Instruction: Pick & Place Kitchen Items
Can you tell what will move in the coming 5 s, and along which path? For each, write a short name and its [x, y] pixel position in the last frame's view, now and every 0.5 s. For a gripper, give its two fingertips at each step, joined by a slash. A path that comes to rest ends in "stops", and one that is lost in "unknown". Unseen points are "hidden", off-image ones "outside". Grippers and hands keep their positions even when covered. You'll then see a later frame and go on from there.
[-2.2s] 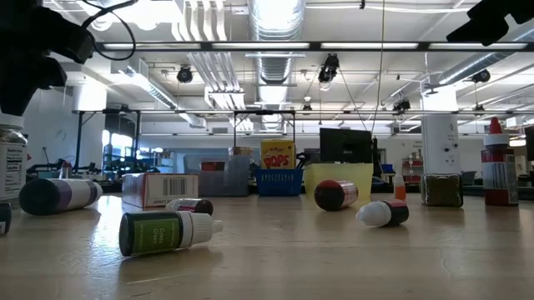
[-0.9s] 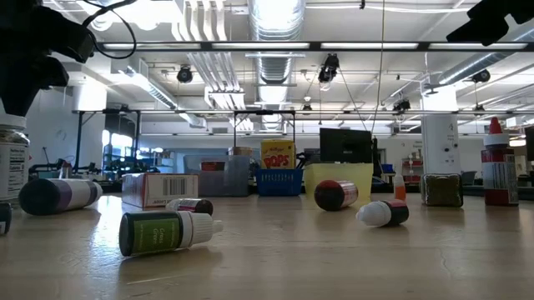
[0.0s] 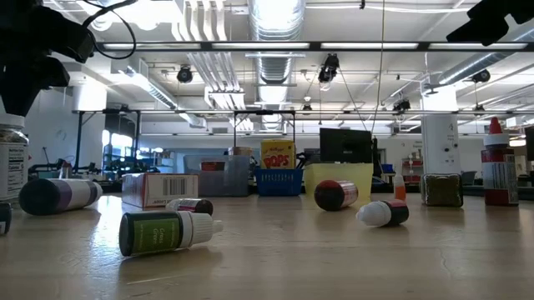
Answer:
white-capped bagel seasoning jar: [3, 161] [3, 161] [7, 161] [11, 162] [12, 163] [14, 163] [16, 163] [16, 163] [21, 163] [36, 163] [89, 147]
robot's left gripper: [15, 119]/outside [15, 119]/outside [19, 121]/outside [31, 121]/outside [44, 120]/[4, 116] [34, 135]/outside [39, 139]/outside [34, 139]/outside [31, 139]/[5, 138] [40, 139]/[29, 138] [97, 107]/[95, 106]

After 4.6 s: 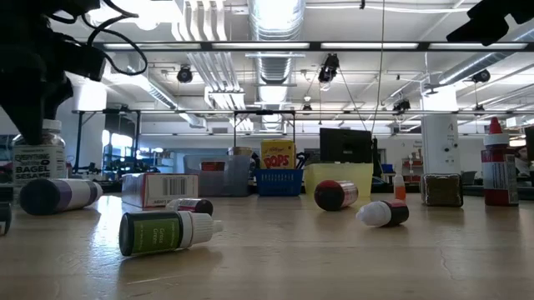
white-capped bagel seasoning jar: [39, 163] [101, 143] [163, 124] [225, 104] [228, 118] [232, 133] [234, 151] [235, 165] [236, 169] stops
robot's left gripper: [47, 138]/[38, 137] [110, 97]/[109, 96] [172, 74]/[174, 71] [213, 84]/[219, 84] [229, 101]/[236, 102] [224, 119]/[232, 119] [224, 139]/[233, 140] [227, 151]/[236, 153] [229, 149]/[239, 151] [229, 148]/[239, 150] [224, 142]/[233, 145]

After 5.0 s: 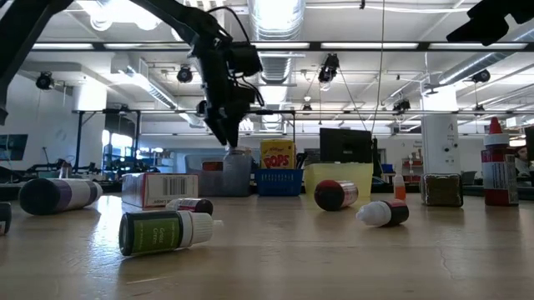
robot's left gripper: [224, 142]/[233, 145] [227, 104]/[237, 103] [236, 63]/[245, 55] [209, 55]/[215, 42] [192, 64]/[195, 52] [180, 92]/[182, 85] [175, 108]/[175, 102] [165, 122]/[161, 118] stops
robot's right gripper: [468, 17]/[447, 41] [468, 17]/[447, 41] [468, 17]/[447, 41] [468, 17]/[447, 41] [468, 17]/[447, 41] [468, 17]/[447, 41] [468, 17]/[447, 41] outside/[437, 21] outside outside [399, 35]/[407, 39]

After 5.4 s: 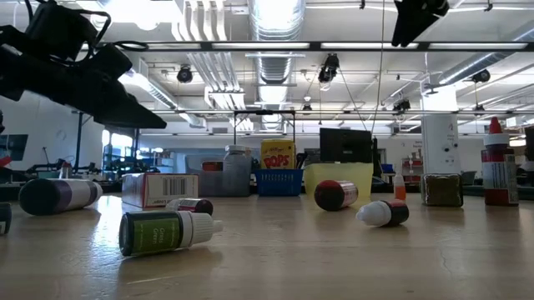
robot's right gripper: [393, 48]/[402, 48] [392, 64]/[398, 63] [404, 96]/[406, 99] [403, 130]/[406, 133] [397, 151]/[403, 152] [395, 167]/[402, 166] [393, 174]/[400, 173] [396, 181]/[401, 180] stops

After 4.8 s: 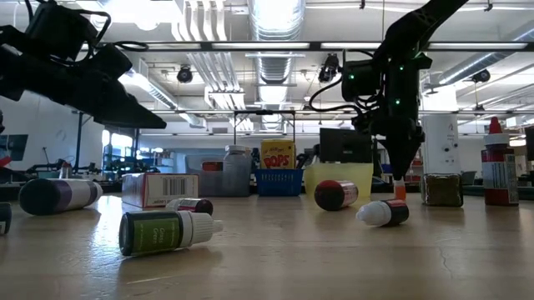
small orange dropper bottle: [400, 188] [400, 188] [400, 188] [399, 187] [391, 173] [368, 144] [349, 136] [342, 154] [340, 160] hidden hidden
robot's right gripper: [397, 181]/[399, 180] [397, 181]/[399, 180] [398, 181]/[399, 180] [398, 180]/[400, 180] [393, 168]/[394, 168] [363, 129]/[364, 130] [348, 125]/[349, 126] [343, 151]/[344, 152] [340, 156]/[341, 156] [343, 174]/[345, 174] [341, 175]/[342, 175]

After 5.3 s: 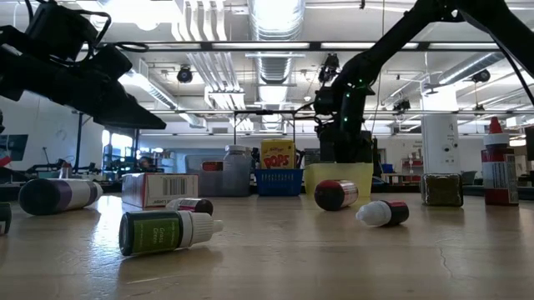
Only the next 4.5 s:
robot's right gripper: [340, 175]/[342, 175] [340, 175]/[343, 175] [340, 173]/[343, 173] [345, 164]/[348, 164] [344, 139]/[345, 139] [336, 113]/[337, 114] [353, 101]/[353, 102] [371, 88]/[371, 89] [421, 64]/[421, 67] [404, 91]/[402, 95]

